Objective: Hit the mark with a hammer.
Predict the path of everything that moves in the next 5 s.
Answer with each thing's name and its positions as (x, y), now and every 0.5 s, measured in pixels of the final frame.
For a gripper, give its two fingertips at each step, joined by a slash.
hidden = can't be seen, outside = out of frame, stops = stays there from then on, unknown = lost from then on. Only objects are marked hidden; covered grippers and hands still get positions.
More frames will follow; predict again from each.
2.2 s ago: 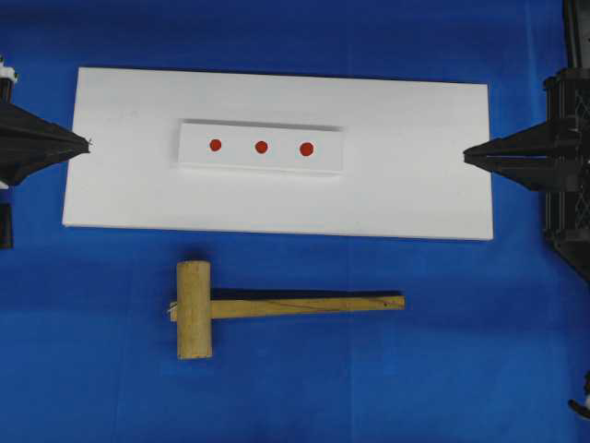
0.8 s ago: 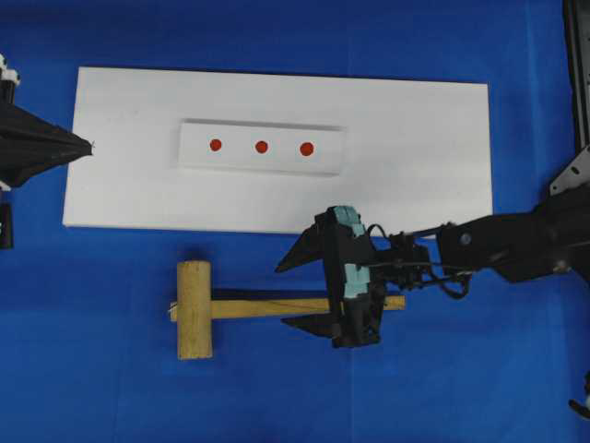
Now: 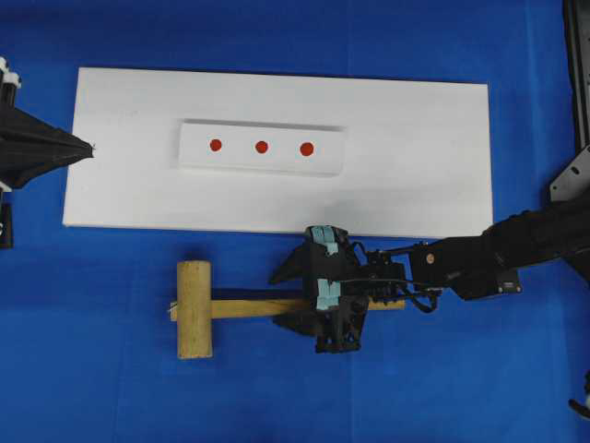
wooden mallet: (253, 307) (248, 306) (255, 292) (255, 231) (254, 172) (249, 152) (242, 139) (240, 129) stops
robot's left gripper: (88, 143)/(87, 148) (89, 145)/(89, 150) (89, 146)/(88, 151) (89, 146)/(88, 151) (90, 146)/(89, 151) (90, 147)/(89, 152) (90, 147)/(90, 152) (90, 142)/(89, 148) (96, 98)/(85, 171) (140, 94)/(136, 164) (198, 94)/(199, 163)
robot's right gripper: (274, 322)/(275, 287) (270, 309)/(270, 300) (280, 297)/(279, 287) (281, 262)/(281, 250) (277, 168)/(279, 158) (272, 158)/(272, 146) (261, 136)/(260, 125) (262, 126)/(261, 115) stops

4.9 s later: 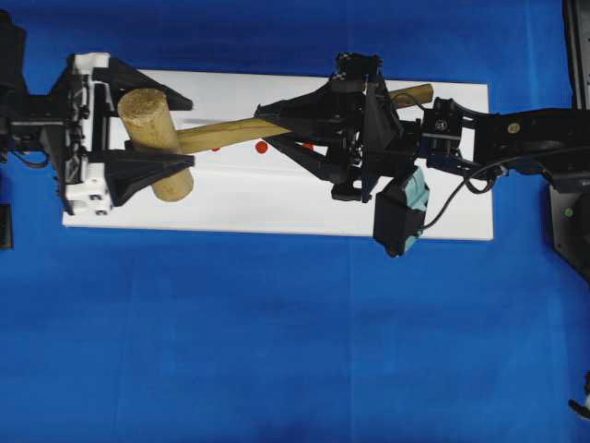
wooden mallet: (241, 130) (241, 129) (238, 131) (237, 133) (245, 135) (247, 147) (247, 148) (247, 146) (248, 144) (265, 147) (277, 134)
robot's left gripper: (195, 95)/(196, 164) (199, 113)/(200, 146) (199, 115)/(200, 148) (199, 116)/(200, 151) (199, 121)/(200, 161) (200, 132)/(199, 172) (200, 133)/(199, 173) (200, 133)/(199, 173) (194, 109)/(193, 187) (112, 109)/(109, 187) (79, 115)/(76, 192)
robot's right gripper: (262, 129)/(262, 118) (263, 127)/(262, 116) (265, 146)/(263, 100) (273, 163)/(273, 82) (282, 184)/(282, 101) (277, 174)/(280, 95) (280, 145)/(280, 138) (280, 145)/(280, 138) (281, 144)/(281, 138) (305, 150)/(305, 144) (312, 152)/(312, 146)

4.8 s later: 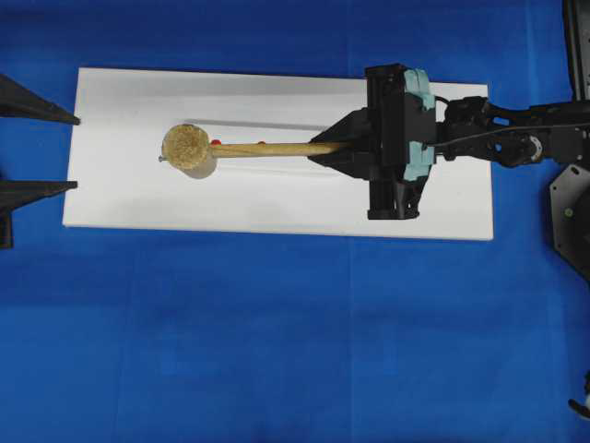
wooden mallet: (276, 150) (279, 110) (279, 101) (281, 127) (294, 129) (314, 116) (328, 129) (342, 128) (360, 126) (373, 138) (376, 140)
robot's right gripper: (311, 153)/(312, 146) (315, 114)/(316, 108) (317, 106)/(318, 100) (316, 150)/(317, 145) (317, 141)/(318, 135) (361, 125)/(363, 119) (362, 151)/(363, 146) (365, 143)/(366, 137) (411, 131)/(413, 125) (408, 164)/(409, 160) (407, 149)/(409, 144)

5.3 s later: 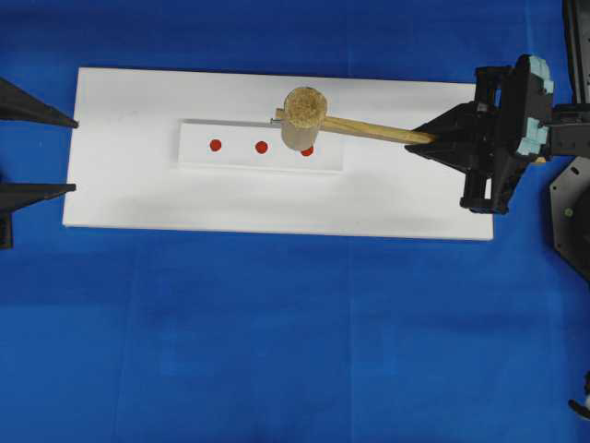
wooden mallet: (378, 131) (340, 142) (293, 156) (274, 160) (274, 160) (274, 160) (274, 159) (275, 160) (276, 161) (271, 164) (266, 168)
robot's left gripper: (79, 116)/(75, 193) (79, 117)/(76, 193) (80, 118)/(76, 194) (110, 119)/(108, 193) (187, 123)/(187, 196) (229, 122)/(231, 194) (230, 138)/(230, 175) (229, 138)/(230, 175) (228, 139)/(230, 176) (222, 148)/(230, 170) (221, 168)/(231, 172)
robot's right gripper: (411, 146)/(412, 141) (369, 157)/(370, 151) (311, 168)/(311, 163) (309, 165)/(309, 160) (309, 165)/(309, 160) (309, 165)/(309, 159) (309, 165)/(309, 160) (307, 174)/(310, 148) (301, 188)/(311, 119) stops

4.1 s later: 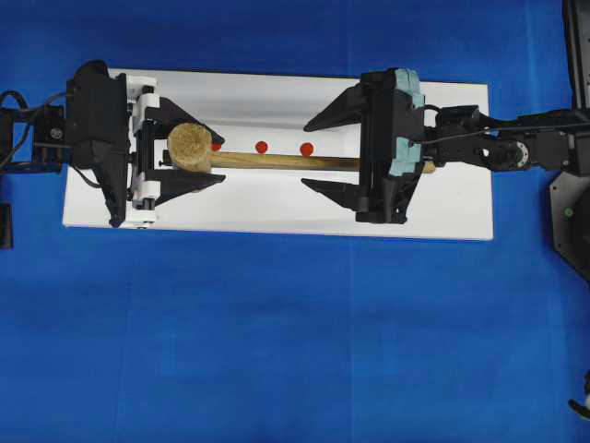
wooden mallet: (276, 161) (270, 165) (265, 169) (259, 173) (257, 181) (255, 183) (263, 181) (274, 179) (287, 182) (276, 229) (263, 286)
robot's left gripper: (229, 139)/(230, 175) (222, 150)/(231, 166) (221, 170)/(231, 174) (219, 172)/(228, 176) (219, 181)/(226, 188) (217, 182)/(227, 191) (209, 178)/(226, 191) (153, 177)/(165, 189) (117, 173)/(124, 190) (119, 128)/(126, 174) (114, 101)/(124, 157)
robot's right gripper: (301, 188)/(311, 119) (302, 188)/(309, 118) (303, 189)/(309, 118) (302, 192)/(307, 125) (303, 170)/(304, 158) (304, 178)/(304, 166) (302, 179)/(303, 167) (329, 181)/(329, 170) (338, 179)/(339, 168) (326, 233)/(327, 222) (306, 300)/(307, 289)

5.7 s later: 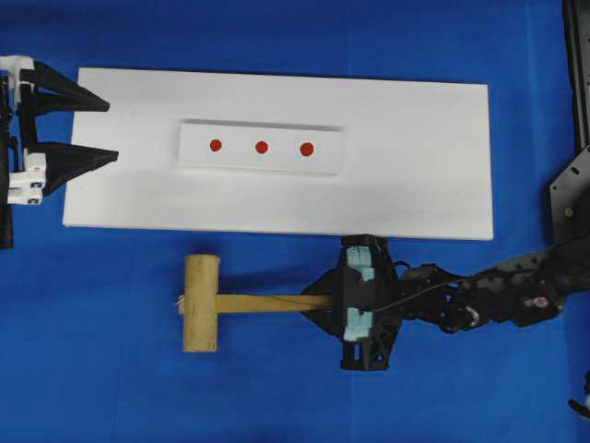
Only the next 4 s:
robot's left gripper: (112, 103)/(122, 159) (110, 101)/(121, 157) (109, 98)/(121, 153) (109, 98)/(120, 153) (103, 95)/(114, 151) (93, 99)/(101, 158) (75, 89)/(81, 157) (61, 109)/(62, 177) (62, 130)/(60, 193)
robot's right gripper: (300, 309)/(302, 299) (302, 315)/(303, 306) (306, 320)/(307, 310) (303, 341)/(309, 284) (307, 340)/(308, 275) (327, 241)/(333, 173) (408, 206)/(411, 138) (469, 210)/(470, 149) (481, 211)/(482, 153)

